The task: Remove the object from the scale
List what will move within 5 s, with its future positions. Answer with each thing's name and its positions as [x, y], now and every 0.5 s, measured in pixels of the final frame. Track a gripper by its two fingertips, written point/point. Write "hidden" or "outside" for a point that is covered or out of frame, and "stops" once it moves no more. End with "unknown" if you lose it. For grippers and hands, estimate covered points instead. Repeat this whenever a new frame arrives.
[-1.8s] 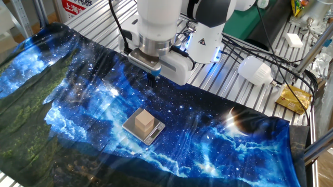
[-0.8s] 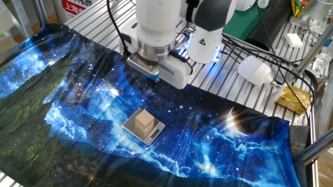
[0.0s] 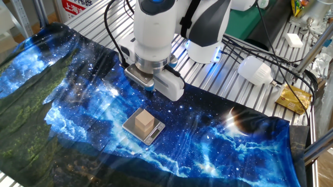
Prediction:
gripper: [149, 96]/[149, 96] [148, 96]/[148, 97] [148, 97]/[148, 97] [149, 97]/[149, 97] [149, 96]/[149, 96] [147, 98]/[147, 98] [146, 101]/[146, 101] [146, 107]/[146, 107] [146, 111]/[146, 111] [146, 115]/[146, 115] [146, 118]/[146, 118]

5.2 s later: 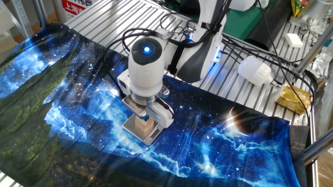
gripper: [145, 119]/[145, 119] [143, 120]/[143, 120] [143, 119]/[143, 119] [144, 119]/[144, 119] [144, 119]/[144, 119] [144, 119]/[144, 119] [144, 119]/[144, 119] [136, 112]/[153, 127] [136, 113]/[153, 128] stops

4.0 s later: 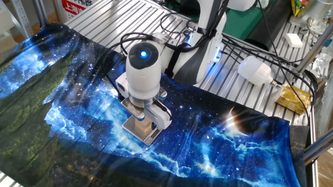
gripper: [136, 113]/[153, 127] [137, 114]/[153, 128] [137, 115]/[153, 129] [137, 115]/[153, 130] [137, 115]/[153, 130] [137, 115]/[153, 130] [141, 118]/[150, 126] [142, 113]/[151, 121] stops

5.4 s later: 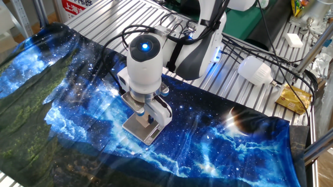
wooden cube: [145, 117] [142, 115] [139, 112] [134, 109] [128, 106] [124, 105] [122, 106] stops
gripper: [141, 113]/[150, 121] [142, 112]/[150, 121] [142, 112]/[150, 120] [131, 105]/[140, 113] [124, 102]/[133, 109] [118, 101]/[127, 108] [117, 102]/[126, 108] [117, 105]/[126, 112] [117, 105]/[126, 112] [117, 105]/[126, 112] [114, 102]/[130, 114]

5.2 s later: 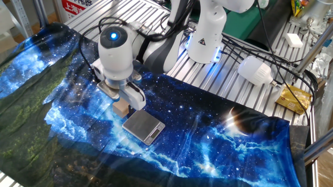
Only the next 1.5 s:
gripper: [115, 99]/[131, 112] [124, 93]/[140, 106] [126, 93]/[143, 106] [132, 97]/[149, 111]

